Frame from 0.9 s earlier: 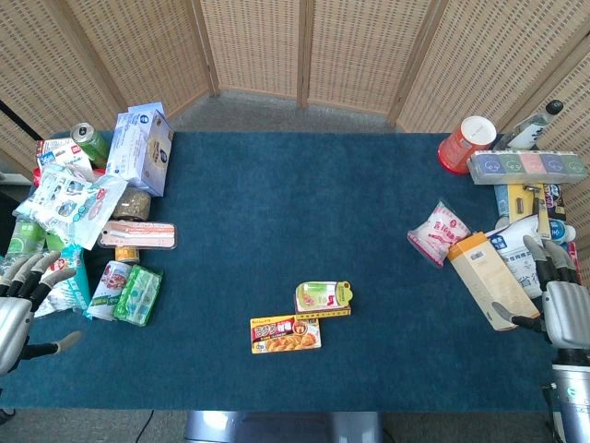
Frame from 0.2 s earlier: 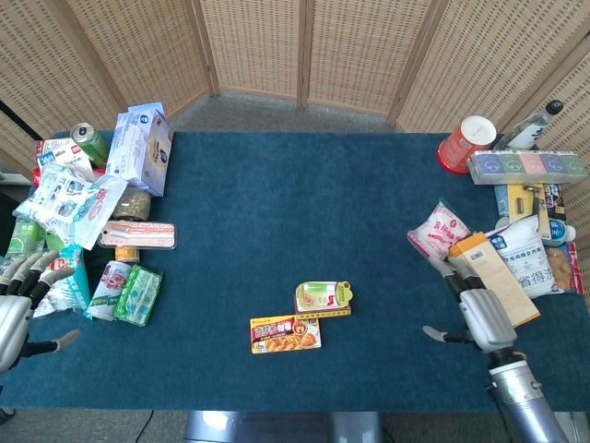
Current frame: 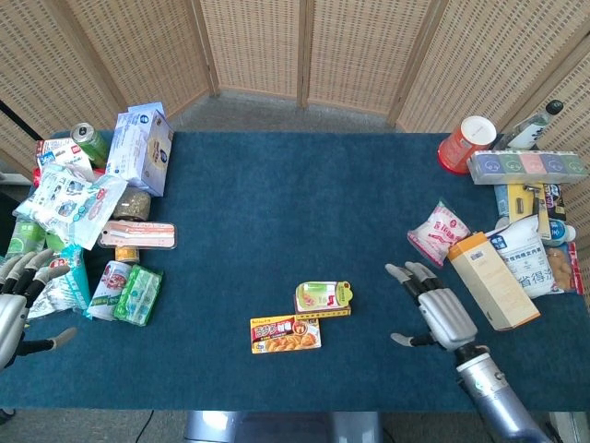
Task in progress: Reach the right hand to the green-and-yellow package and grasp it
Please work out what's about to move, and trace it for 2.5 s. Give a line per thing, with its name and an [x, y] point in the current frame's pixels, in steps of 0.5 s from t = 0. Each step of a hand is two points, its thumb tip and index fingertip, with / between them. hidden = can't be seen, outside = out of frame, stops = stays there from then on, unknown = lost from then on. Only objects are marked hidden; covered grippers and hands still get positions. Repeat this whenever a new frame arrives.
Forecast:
green-and-yellow package: [324, 296] [324, 296] [324, 296] [324, 296] [324, 303] [347, 296]
right robot hand: [391, 335]/[385, 266] [335, 342]/[316, 277] [329, 324]/[309, 263] [328, 325]/[307, 267] [327, 327]/[313, 287] [336, 318]/[328, 286]

